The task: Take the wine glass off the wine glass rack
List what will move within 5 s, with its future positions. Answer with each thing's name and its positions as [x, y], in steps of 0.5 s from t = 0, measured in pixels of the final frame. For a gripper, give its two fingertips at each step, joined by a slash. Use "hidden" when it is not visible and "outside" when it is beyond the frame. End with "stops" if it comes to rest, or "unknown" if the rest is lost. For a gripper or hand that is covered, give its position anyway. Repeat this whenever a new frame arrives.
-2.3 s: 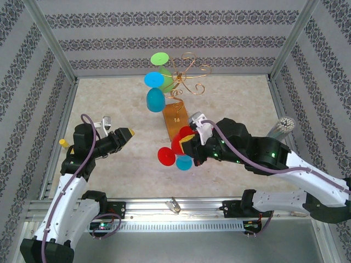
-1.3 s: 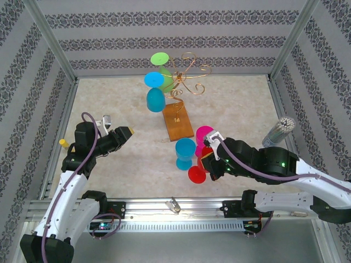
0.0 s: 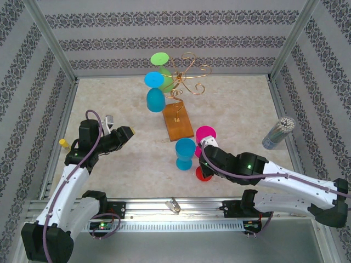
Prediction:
robot's left gripper: [130, 136]/[134, 132] [130, 136]/[134, 132] [130, 136]/[134, 132] [129, 131]/[133, 127] [126, 109]/[130, 105] [127, 90]/[132, 85] [128, 87]/[134, 82] [126, 89]/[133, 85] [127, 91]/[133, 87] [125, 92]/[131, 87] [124, 92]/[130, 87]
robot's right gripper: [202, 160]/[203, 160] [202, 161]/[202, 161] [199, 162]/[205, 160] [203, 150]/[209, 147] [197, 117]/[203, 114] [173, 79]/[180, 78] [160, 71]/[167, 71] [160, 74]/[168, 74] [159, 76]/[167, 77] [158, 77]/[166, 77] [155, 78]/[163, 78]

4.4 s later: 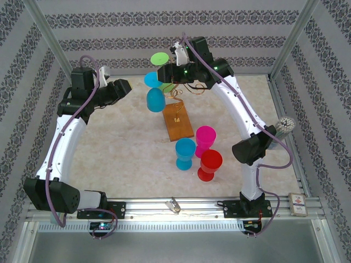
blue plastic wine glass: [155, 93] [155, 93] [155, 93] [155, 93] [155, 93] [157, 87] [159, 83] [156, 82] stops
robot's right gripper: [158, 77]/[166, 77] [155, 77]/[163, 78] [155, 78]/[163, 79] [155, 78]/[162, 79] [156, 79]/[161, 79] [157, 78]/[158, 78] [158, 76]/[158, 76] [157, 71]/[157, 71] stops

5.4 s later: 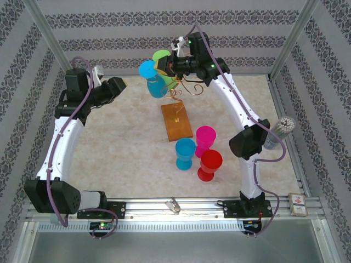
blue plastic wine glass: [154, 80] [155, 80] [157, 81] [159, 82] [162, 83] [163, 85] [163, 87] [163, 89] [163, 92] [162, 95] [158, 101]
robot's left gripper: [121, 89]/[126, 84] [121, 90]/[126, 85] [121, 91]/[126, 86] [120, 91]/[125, 86] [120, 91]/[125, 86] [119, 93]/[124, 88] [119, 93]/[124, 87] [119, 93]/[124, 87] [119, 94]/[124, 88] [119, 94]/[124, 89] [117, 96]/[122, 91]
robot's right gripper: [155, 68]/[156, 68] [158, 68]/[158, 68] [160, 70]/[160, 70] [164, 69]/[164, 69] [166, 71]/[166, 71] [168, 75]/[168, 75] [167, 78]/[167, 78] [168, 77]/[168, 78] [169, 79]/[169, 79] [169, 82]/[169, 82] [163, 87]/[163, 88]

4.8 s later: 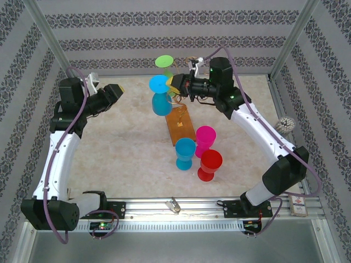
blue plastic wine glass: [161, 96] [154, 106] [145, 132] [145, 143] [144, 140] [144, 135] [143, 132] [143, 132] [144, 131] [145, 130] [146, 128]
robot's left gripper: [118, 95]/[123, 90] [114, 104]/[119, 99] [109, 133]/[116, 129] [111, 149]/[118, 144] [116, 154]/[123, 148] [121, 157]/[126, 150] [123, 155]/[128, 148] [124, 151]/[128, 145] [125, 151]/[128, 145] [127, 147]/[127, 147] [127, 145]/[127, 145]
robot's right gripper: [167, 84]/[167, 84] [159, 95]/[159, 95] [147, 127]/[147, 127] [143, 148]/[143, 148] [138, 156]/[138, 156] [138, 155]/[138, 155] [135, 154]/[135, 153] [135, 154]/[135, 154] [132, 153]/[133, 153] [132, 154]/[132, 154] [130, 155]/[132, 152]

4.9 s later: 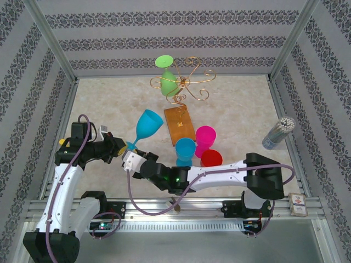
blue plastic wine glass: [146, 129] [145, 124] [144, 124] [143, 125] [143, 126] [143, 127] [144, 127] [145, 127] [148, 134] [153, 149] [160, 162]
robot's left gripper: [127, 146]/[127, 146] [128, 141]/[128, 141] [128, 139]/[128, 139] [129, 141]/[129, 141] [129, 141]/[129, 140] [129, 141]/[129, 141] [129, 141]/[129, 141] [127, 142]/[129, 138] [124, 143]/[127, 137] [117, 133]/[121, 128] [115, 132]/[121, 127]
robot's right gripper: [130, 155]/[132, 152] [134, 151]/[137, 147] [136, 137]/[142, 130] [145, 120]/[152, 114] [141, 121]/[146, 118] [141, 122]/[146, 119] [144, 122]/[144, 122] [144, 123]/[144, 123] [146, 127]/[147, 127] [150, 146]/[150, 146] [156, 163]/[156, 163]

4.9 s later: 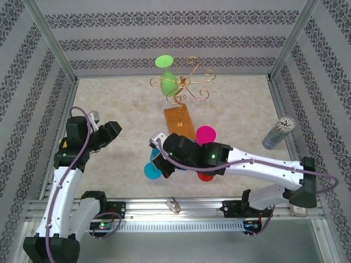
blue plastic wine glass: [158, 161] [168, 166] [177, 171] [184, 175] [187, 176] stops
robot's left gripper: [115, 132]/[121, 127] [115, 131]/[120, 127] [115, 132]/[121, 127] [116, 133]/[121, 128] [116, 133]/[121, 128] [116, 134]/[122, 128] [116, 132]/[122, 127] [119, 127]/[124, 123] [121, 119]/[127, 115] [122, 99]/[128, 95] [134, 67]/[140, 62]
robot's right gripper: [154, 160]/[155, 160] [167, 167]/[167, 167] [173, 171]/[174, 171] [178, 175]/[178, 175] [181, 178]/[181, 178] [180, 178]/[184, 176] [179, 176]/[187, 170] [187, 156]/[197, 152] [190, 139]/[199, 135] [181, 121]/[191, 118] [183, 95]/[191, 95]

